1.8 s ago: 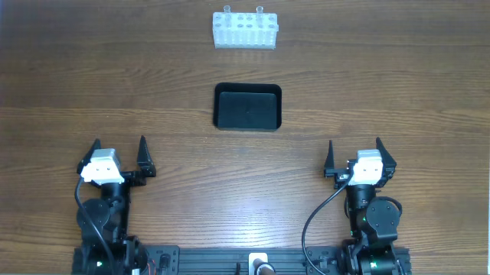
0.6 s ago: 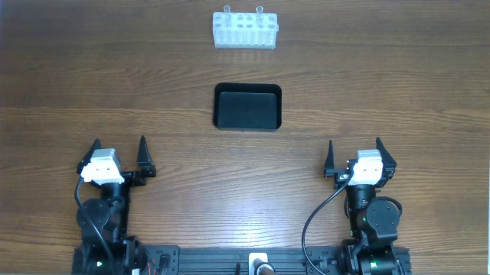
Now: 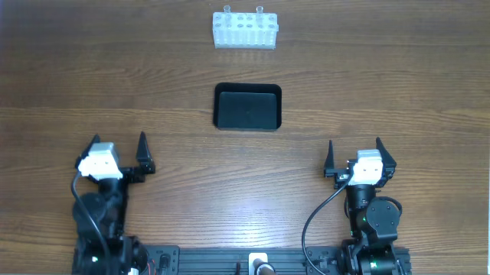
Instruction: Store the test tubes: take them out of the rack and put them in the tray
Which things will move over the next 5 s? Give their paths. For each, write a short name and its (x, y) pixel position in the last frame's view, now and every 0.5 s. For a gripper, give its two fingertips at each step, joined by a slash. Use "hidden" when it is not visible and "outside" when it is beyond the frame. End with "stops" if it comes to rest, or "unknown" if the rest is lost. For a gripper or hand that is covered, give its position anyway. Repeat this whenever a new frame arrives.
clear test tube: (228, 31) (228, 31) (228, 31) (228, 31) (228, 31) (228, 31) (228, 31) (229, 32) (227, 29) (219, 66) (219, 97)
left gripper: (96, 134)/(142, 131) (136, 50)/(185, 53) (179, 1)/(223, 5) (211, 5)/(242, 8) (215, 13)/(243, 15) (219, 19)/(240, 20) (224, 21)/(233, 22) (225, 21)/(232, 22) (224, 18)/(230, 18) (214, 54)/(221, 55) (214, 82)/(221, 83)

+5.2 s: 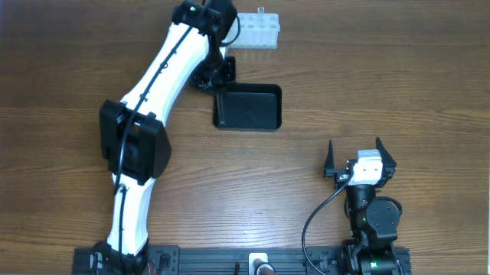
clear test tube: (221, 107) (229, 111) (229, 115) (228, 114) (224, 114) (220, 114) stops
clear test tube: hidden hidden (229, 21) (229, 21) hidden hidden hidden hidden hidden hidden (227, 67)
left gripper: (217, 92)/(224, 92) (224, 96)/(231, 97) (224, 101)/(232, 101) (222, 87)/(235, 88) (221, 51)/(240, 52) (219, 14)/(245, 16) (221, 8)/(242, 10) (224, 10)/(237, 12) (226, 13)/(233, 15) (223, 28)/(230, 30) (222, 51)/(230, 52)

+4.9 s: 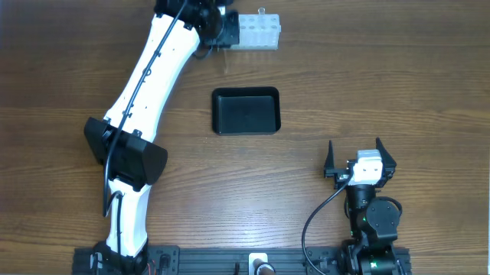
clear test tube: (225, 57) (233, 107) (234, 112) (235, 112) (236, 113) (237, 113) (233, 114) stops
left gripper: (220, 40)/(228, 42) (228, 91)/(235, 92) (230, 96)/(237, 97) (224, 71)/(239, 72) (218, 46)/(240, 48) (211, 21)/(242, 23) (149, 27)/(195, 29) (89, 79)/(142, 76) (73, 114)/(125, 114) (94, 132)/(139, 129) (102, 139)/(144, 135)

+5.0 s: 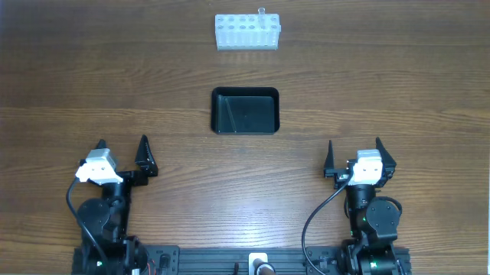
right gripper: (331, 140)/(378, 137) (331, 140)/(378, 137) (331, 140)/(378, 137) (326, 140)/(375, 133) (362, 105)/(420, 101) (332, 33)/(389, 25) (261, 9)/(310, 5) (242, 10)/(287, 8) (242, 19)/(280, 17) (244, 21)/(277, 20) (245, 23)/(278, 21)

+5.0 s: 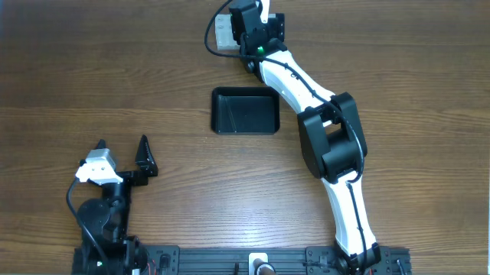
clear test tube: hidden hidden hidden hidden hidden hidden (258, 99) (254, 112) stops
right gripper: (245, 23)/(278, 21) (257, 23)/(265, 22) (257, 22)/(264, 21) (258, 21)/(265, 20) (260, 22)/(267, 21) (259, 58)/(267, 58) (256, 87)/(264, 88) (252, 99)/(260, 100) (252, 101)/(260, 101) stops

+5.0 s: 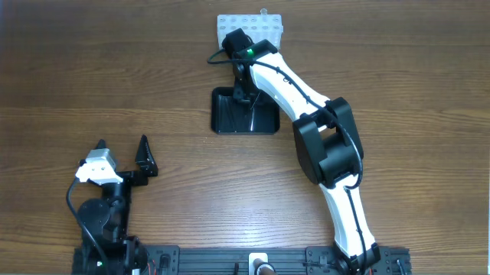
clear test tube: (263, 23) (263, 23) hidden hidden hidden hidden hidden hidden hidden hidden (267, 79)
right gripper: (250, 103)/(259, 104) (248, 102)/(261, 102) (251, 50)/(272, 50) (254, 16)/(278, 15) (250, 10)/(279, 9) (257, 13)/(270, 12) (259, 14)/(268, 14) (260, 15)/(267, 15) (261, 15)/(268, 15) (263, 22)/(270, 22) (265, 64)/(273, 65)

